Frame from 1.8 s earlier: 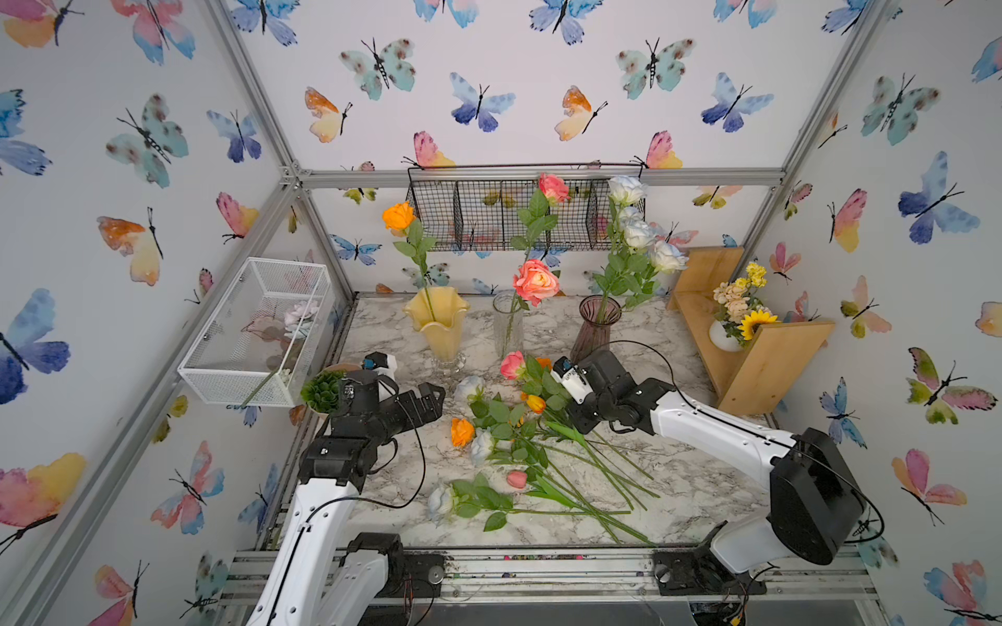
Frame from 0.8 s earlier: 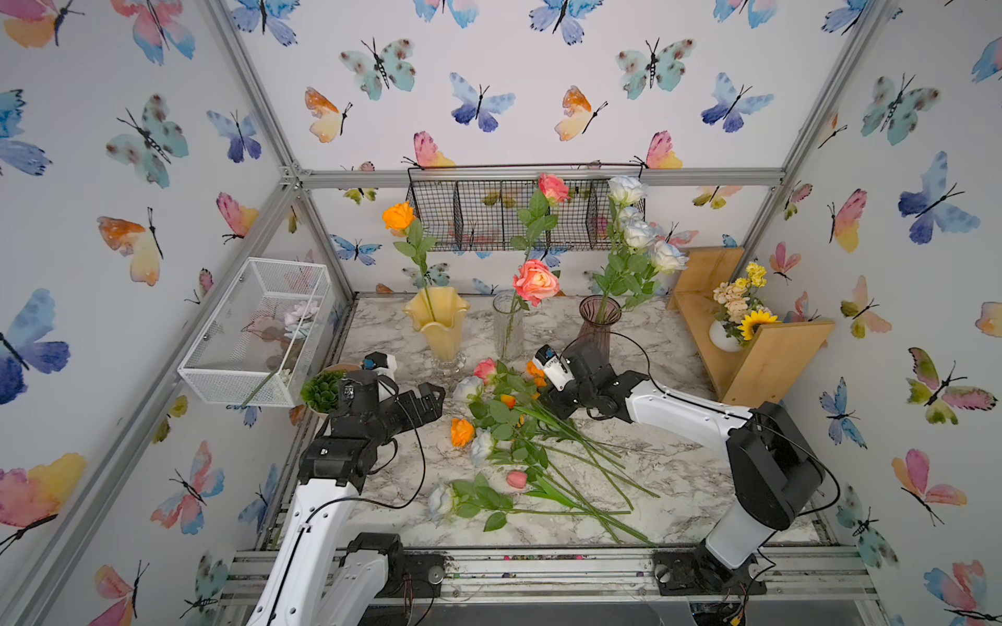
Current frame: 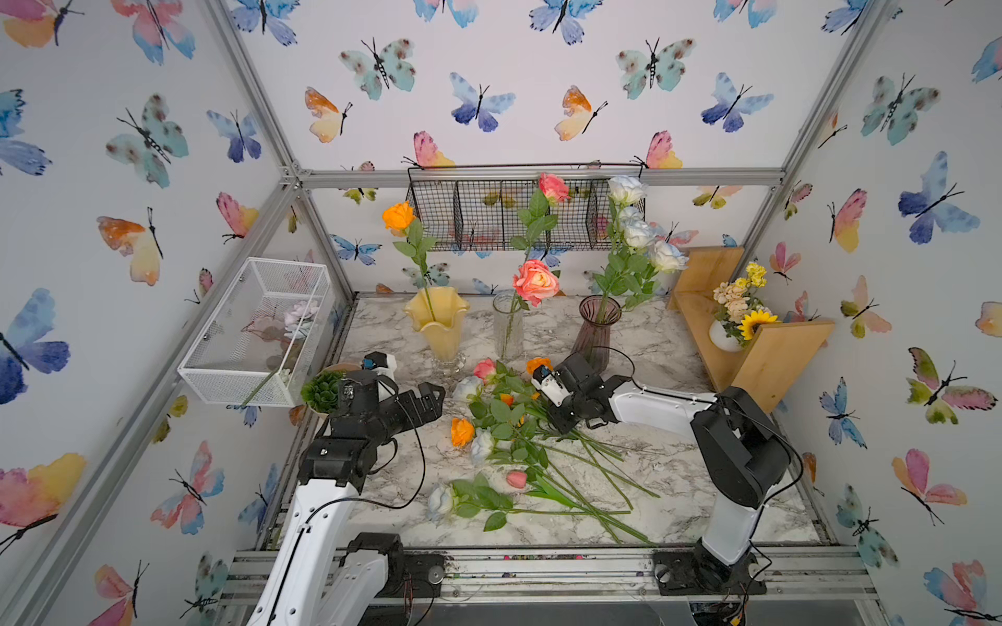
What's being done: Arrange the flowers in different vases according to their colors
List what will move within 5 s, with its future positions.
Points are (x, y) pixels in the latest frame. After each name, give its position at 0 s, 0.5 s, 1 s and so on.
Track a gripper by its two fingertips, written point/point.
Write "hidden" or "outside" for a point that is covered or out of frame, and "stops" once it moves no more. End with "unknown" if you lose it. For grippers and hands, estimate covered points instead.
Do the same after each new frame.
pink rose: (531, 404) (531, 404) (532, 399) (535, 381) (543, 357) (553, 314) (562, 261) (564, 215) (539, 207) (532, 202) (523, 197)
robot's left gripper: (407, 401)/(443, 390) (407, 401)/(443, 390) (407, 401)/(443, 390) (411, 401)/(446, 390) (427, 390)/(461, 383) (477, 351)/(510, 346) (502, 265)/(510, 263) (502, 257)/(510, 255) (494, 268)/(504, 266) (483, 261)/(494, 258) (477, 278)/(492, 275)
robot's right gripper: (548, 418)/(553, 414) (547, 415)/(551, 412) (548, 410)/(549, 409) (552, 387)/(553, 386) (571, 403)/(572, 401) (595, 358)/(596, 356) (569, 311)/(570, 309) (548, 261)/(550, 260) (522, 251)/(524, 250) (517, 244)/(518, 244) (510, 238)/(511, 238)

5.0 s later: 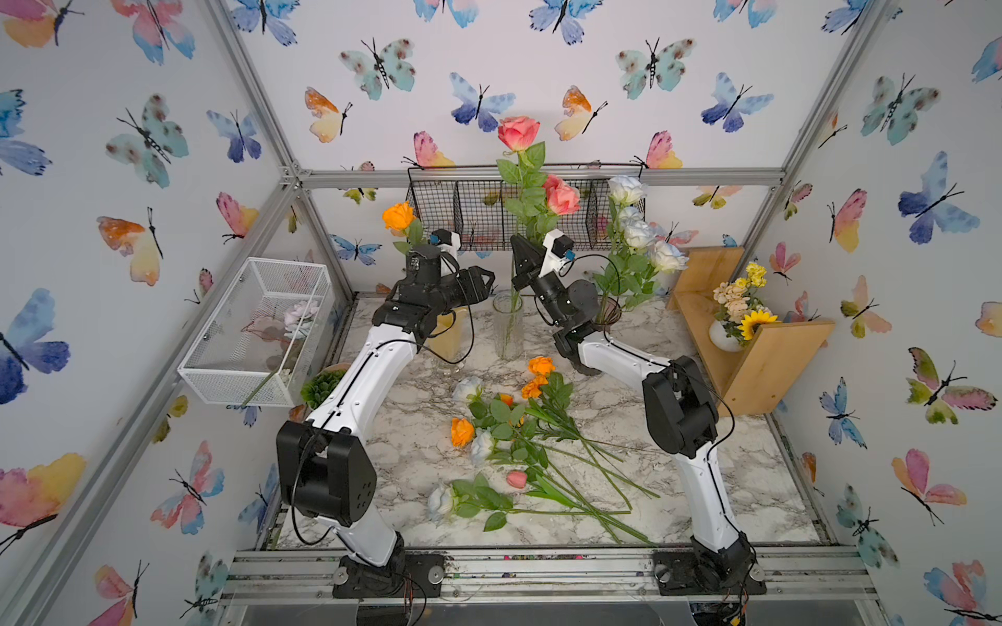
pink rose: (523, 197) (520, 200) (509, 243) (504, 249) (499, 256) (495, 263) stops
robot's left gripper: (477, 278)/(492, 275) (473, 280)/(490, 277) (472, 284)/(491, 281) (468, 286)/(487, 282) (458, 314)/(480, 310) (454, 335)/(477, 333) (439, 377)/(467, 376) (425, 391)/(463, 392) (418, 396)/(458, 395) stops
robot's right gripper: (510, 238)/(511, 238) (506, 239)/(507, 238) (499, 271)/(511, 265) (505, 259)/(527, 251) (517, 287)/(537, 282) (545, 311)/(566, 307) (586, 366)/(610, 360) (586, 404)/(611, 398) (571, 424)/(595, 417) (566, 445)/(589, 438) (558, 463)/(575, 457)

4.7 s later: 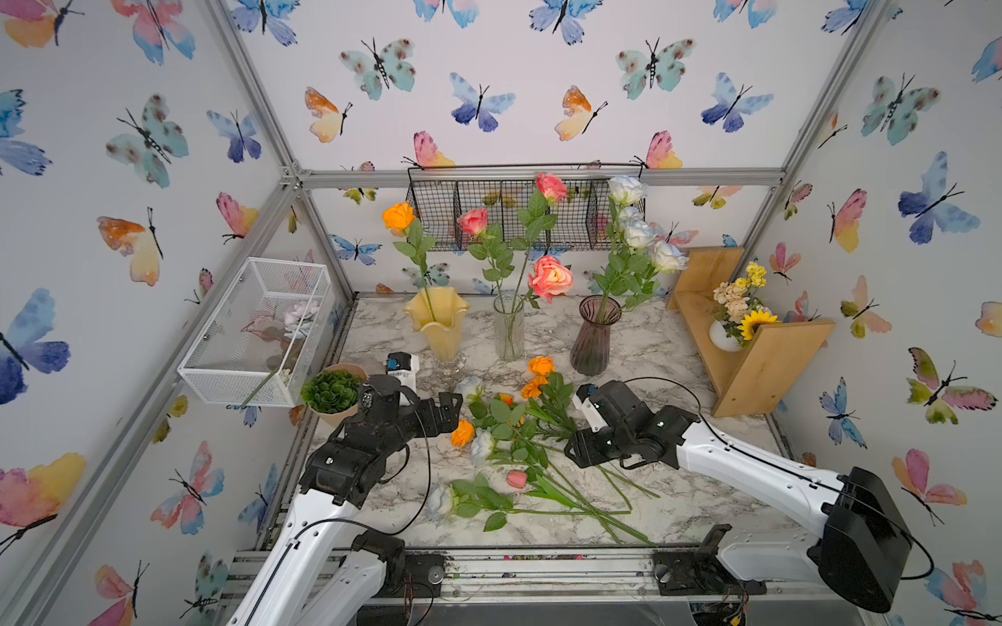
pale blue rose: (518, 443) (518, 443) (518, 443) (518, 442) (520, 439) (521, 435) (517, 422) (511, 404) (504, 385) stops
robot's left gripper: (422, 400)/(461, 397) (423, 400)/(462, 398) (427, 401)/(465, 399) (428, 402)/(466, 399) (429, 404)/(467, 401) (428, 403)/(467, 401) (429, 403)/(468, 401) (432, 404)/(470, 402) (482, 402)/(506, 398) (493, 381)/(511, 377) (501, 375)/(509, 373)
robot's right gripper: (566, 453)/(587, 446) (550, 468)/(565, 462) (546, 468)/(556, 463) (545, 464)/(554, 459) (546, 465)/(553, 461) (550, 463)/(552, 462) (551, 440)/(553, 439) (546, 423)/(547, 422) (532, 414)/(534, 412) stops

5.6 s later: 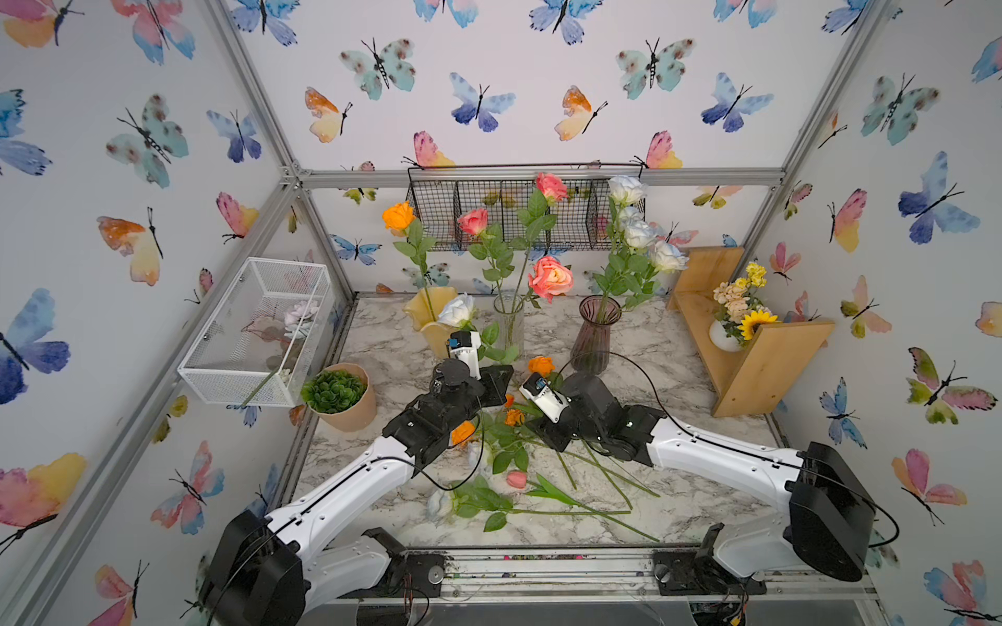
pale blue rose: (510, 376) (513, 355) (514, 343) (511, 341) (512, 339) (539, 280) (679, 120) (679, 139) (649, 188) (625, 241) (626, 243)
robot's left gripper: (510, 368)/(510, 368) (511, 353)/(511, 353) (519, 351)/(519, 351) (523, 349)/(523, 349) (500, 357)/(528, 355) (444, 385)/(473, 388) (435, 384)/(475, 386) (422, 390)/(466, 397) (420, 394)/(465, 399) (422, 400)/(466, 403) (427, 400)/(470, 404)
robot's right gripper: (527, 425)/(539, 407) (527, 404)/(542, 383) (520, 376)/(530, 362) (523, 364)/(525, 362) (528, 361)/(529, 359) (534, 328)/(536, 326) (644, 205)/(647, 204) (656, 184)/(659, 184) (628, 233)/(630, 232) (605, 247)/(641, 244) (635, 245)/(673, 245)

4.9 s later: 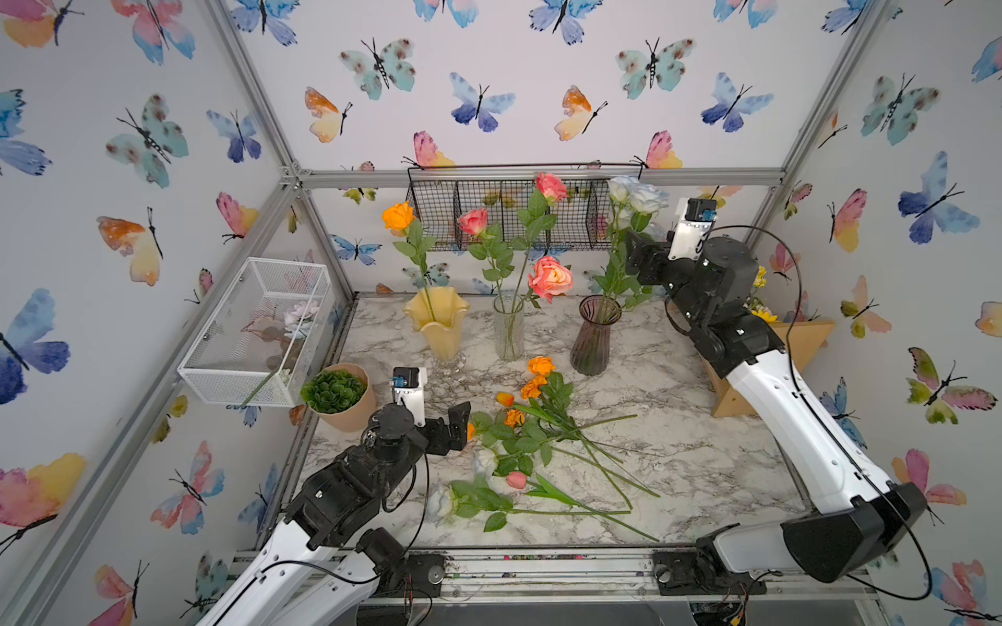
pale blue rose: (534, 444) (534, 444) (534, 444) (533, 444) (529, 441) (527, 437) (526, 427) (523, 403) (508, 357) (502, 283) (557, 246)
robot's left gripper: (425, 401)/(469, 405) (424, 402)/(467, 406) (421, 405)/(465, 409) (421, 405)/(464, 409) (418, 405)/(462, 407) (416, 404)/(460, 406) (416, 405)/(459, 407) (415, 405)/(459, 406) (403, 404)/(447, 406) stops
robot's right gripper: (629, 235)/(667, 235) (592, 358)/(615, 352) (562, 438)/(580, 423) (556, 437)/(562, 426) (549, 437)/(555, 421) (543, 439)/(548, 427) (542, 429)/(543, 428) (540, 404)/(541, 402) (524, 364)/(525, 362) (515, 309)/(516, 307) (606, 224)/(609, 222)

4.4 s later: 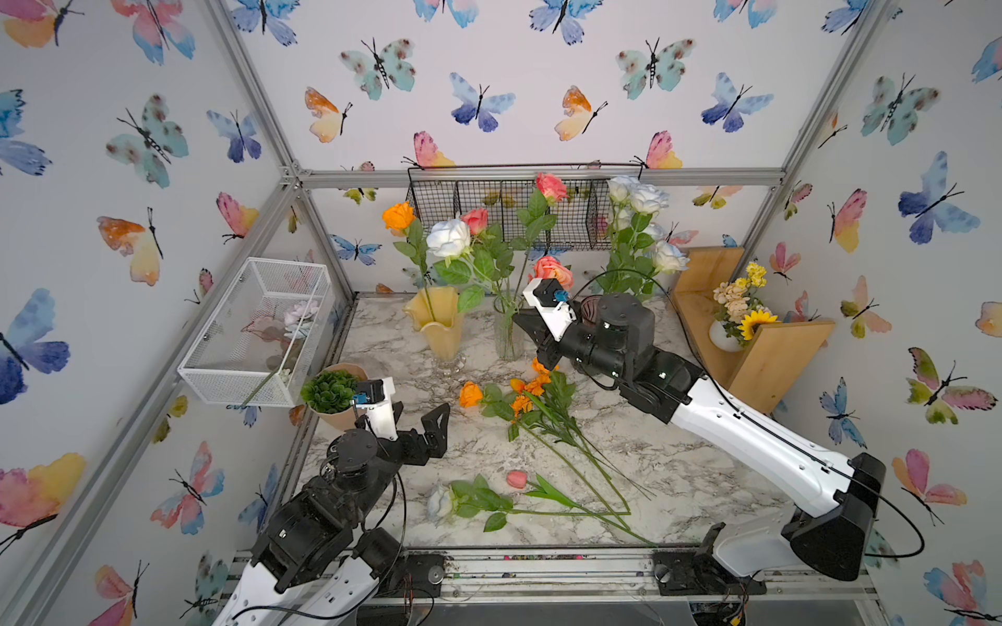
pale blue rose: (495, 288) (550, 251) (605, 215) (637, 199) (608, 242) (587, 274) stops
robot's right gripper: (512, 316)/(514, 314) (587, 235)/(589, 234) (645, 223)/(648, 222) (626, 234)/(628, 233) (605, 253)/(635, 249) (622, 249)/(655, 246) (589, 348)/(607, 343) (553, 463)/(568, 453) (545, 494)/(559, 481) (541, 487)/(552, 475) (545, 470)/(546, 469)

